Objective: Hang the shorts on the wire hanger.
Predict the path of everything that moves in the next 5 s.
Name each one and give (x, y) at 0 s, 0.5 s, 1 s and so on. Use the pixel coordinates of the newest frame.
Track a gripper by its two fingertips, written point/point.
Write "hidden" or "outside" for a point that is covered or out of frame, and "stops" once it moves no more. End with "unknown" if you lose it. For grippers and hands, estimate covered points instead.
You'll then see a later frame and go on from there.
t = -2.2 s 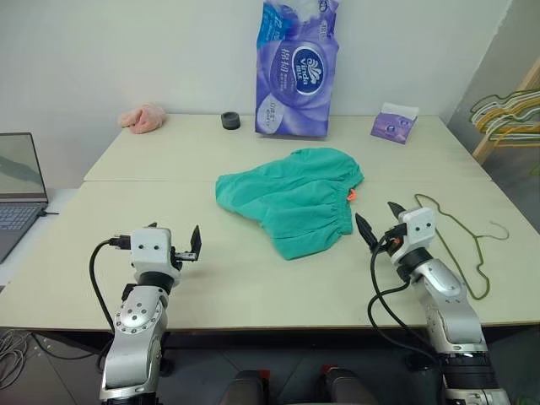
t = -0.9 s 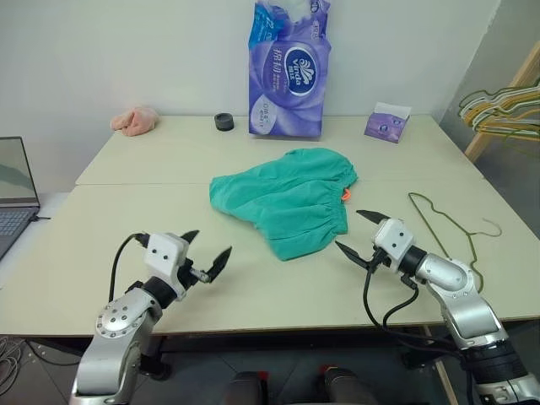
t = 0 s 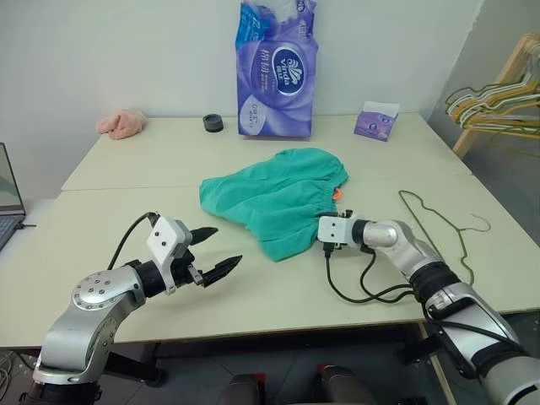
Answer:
teal shorts: (279, 201) (271, 193) (267, 190) (271, 193) (277, 196) (282, 167) (294, 95) (319, 109) (320, 154) (311, 154) (306, 152)
green wire hanger: (444, 235) (444, 235) (442, 234) (440, 233) (437, 233) (433, 227) (428, 220) (420, 217) stops
left gripper: (219, 230)/(242, 256) (235, 210)/(262, 236) (258, 202)/(286, 225) (252, 207)/(271, 222) (240, 214)/(246, 220) outside outside (210, 65)/(212, 66) (249, 173)/(256, 184) (276, 168)/(292, 190) (270, 153)/(289, 174)
right gripper: (317, 236)/(316, 214) (307, 193)/(309, 186) (298, 172)/(298, 166) (314, 180)/(314, 173) (337, 192)/(338, 185) (352, 158)/(352, 154) (357, 45)/(357, 44) (353, 49)/(352, 46) (324, 114)/(320, 107) (313, 101)/(308, 94) (312, 95)/(306, 88)

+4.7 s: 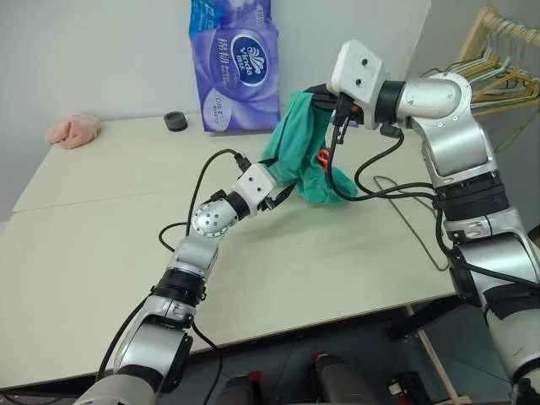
teal shorts: (307, 154) (306, 151) (305, 155) (292, 189) (291, 219) (297, 229) (296, 233) (297, 234) (286, 226) (274, 218) (277, 228)
green wire hanger: (420, 219) (420, 218) (411, 215) (407, 214) (418, 218) (428, 222) (427, 222) (429, 223) (427, 221) (424, 220) (418, 217)
left gripper: (278, 159)/(297, 182) (266, 149)/(284, 168) (269, 159)/(273, 162) (241, 198)/(243, 201) (195, 265)/(196, 269) (216, 292)/(217, 295) (217, 267)/(219, 270) (218, 269)/(219, 272) (223, 262)/(225, 265) (228, 256)/(230, 259) (229, 257)/(230, 261)
right gripper: (309, 99)/(304, 91) (314, 93)/(308, 85) (316, 100)/(311, 91) (344, 190)/(342, 183) (351, 242)/(347, 236) (363, 267)/(357, 259) (370, 293)/(355, 248) (313, 287)/(310, 243) (281, 250)/(280, 223) (248, 213)/(250, 202) (314, 243)/(312, 239)

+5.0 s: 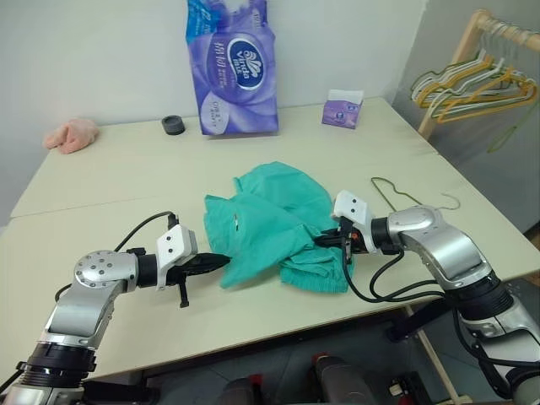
teal shorts: (277, 228) (273, 240) (269, 233) (266, 225) (265, 225) (264, 225) (263, 226) (269, 227) (274, 227) stops
left gripper: (229, 257)/(230, 261) (229, 266)/(226, 298) (200, 231)/(205, 270) (209, 214)/(218, 251) (223, 230)/(228, 266) (223, 240)/(226, 266) (221, 249)/(221, 262) (220, 240)/(218, 250) (224, 226)/(218, 235) (222, 221)/(217, 231) (219, 223)/(214, 232)
right gripper: (314, 243)/(312, 239) (313, 243)/(315, 236) (305, 241)/(310, 233) (297, 240)/(304, 231) (297, 240)/(304, 232) (295, 242)/(302, 233) (292, 244)/(300, 235) (294, 253)/(302, 237) (311, 299)/(321, 261) (300, 314)/(318, 277) (304, 296)/(316, 284)

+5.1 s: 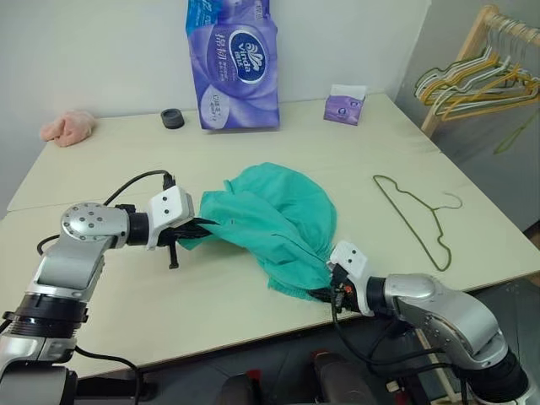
teal shorts: (273, 225) (275, 239) (291, 165) (272, 70) (256, 211) (251, 233) (255, 249) (256, 267) (256, 268) (252, 271) (249, 276)
green wire hanger: (419, 216) (423, 217) (426, 215) (415, 206) (418, 212) (431, 220) (432, 221) (430, 220) stops
left gripper: (219, 224)/(213, 233) (193, 275)/(204, 290) (237, 116)/(237, 122) outside (186, 275)/(190, 281) (185, 290)/(195, 302) (193, 319)/(204, 333) (189, 345)/(195, 356) (199, 334)/(200, 351) (195, 307)/(203, 334) (199, 256)/(206, 295)
right gripper: (306, 292)/(316, 285) (360, 269)/(359, 252) (355, 123)/(355, 116) outside (312, 228)/(316, 225) (322, 243)/(325, 239) (331, 264)/(336, 260) (347, 297)/(339, 261) (338, 254)/(343, 216) (330, 243)/(339, 207) (321, 246)/(333, 211)

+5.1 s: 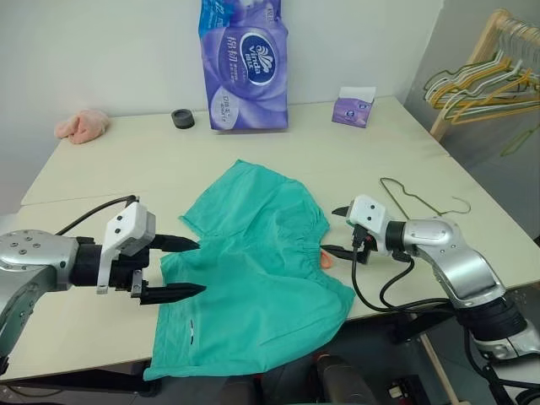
teal shorts: (249, 277) (254, 269) (259, 262) stops
green wire hanger: (427, 219) (426, 218) (424, 218) (423, 217) (419, 216) (417, 218) (388, 206) (319, 171) (295, 173) (293, 180) (296, 192)
left gripper: (200, 246)/(207, 288) (197, 235)/(207, 273) (207, 227)/(217, 264) (236, 222)/(246, 259) (277, 206)/(289, 244) (279, 203)/(290, 242) (255, 182)/(272, 213) (243, 176)/(260, 200) (250, 209)/(258, 229) (252, 221)/(255, 226) (250, 223)/(253, 228)
right gripper: (320, 246)/(332, 212) (322, 218)/(331, 195) (326, 195)/(334, 179) (354, 194)/(377, 171) (420, 213)/(447, 198) (433, 218)/(446, 207) (407, 204)/(410, 199) (345, 163)/(346, 159) (323, 161)/(324, 156) (320, 173)/(321, 168) (326, 198)/(328, 193)

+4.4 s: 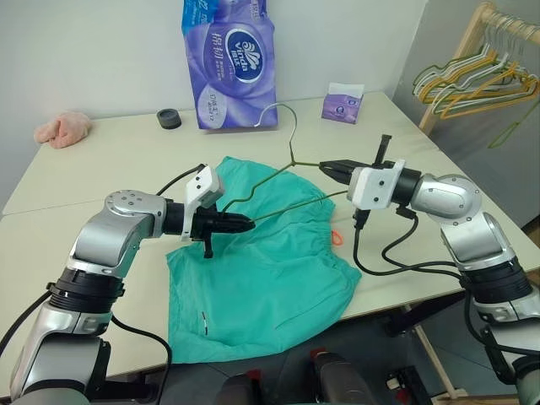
teal shorts: (256, 263) (256, 263) (256, 263) (256, 263) (256, 263) (257, 263) (250, 267) (244, 267) (239, 268) (243, 267) (234, 264)
green wire hanger: (293, 177) (295, 190) (297, 203) (306, 211) (340, 213) (384, 224) (394, 248) (368, 239) (337, 239) (340, 229) (315, 226)
left gripper: (252, 220)/(256, 225) (251, 223)/(253, 228) (249, 225)/(251, 230) (245, 224)/(248, 231) (232, 204)/(240, 217) (227, 203)/(236, 220) (238, 209)/(245, 227) (235, 203)/(243, 221) (213, 196)/(224, 212) (212, 195)/(223, 212) (213, 187)/(224, 203)
right gripper: (319, 168)/(320, 163) (325, 193)/(326, 188) (331, 219)/(333, 213) (338, 238)/(340, 233) (360, 250)/(363, 246) (391, 271)/(394, 267) (397, 297)/(400, 293) (376, 284)/(380, 280) (356, 286)/(359, 282) (359, 273)/(363, 268) (325, 268)/(328, 264)

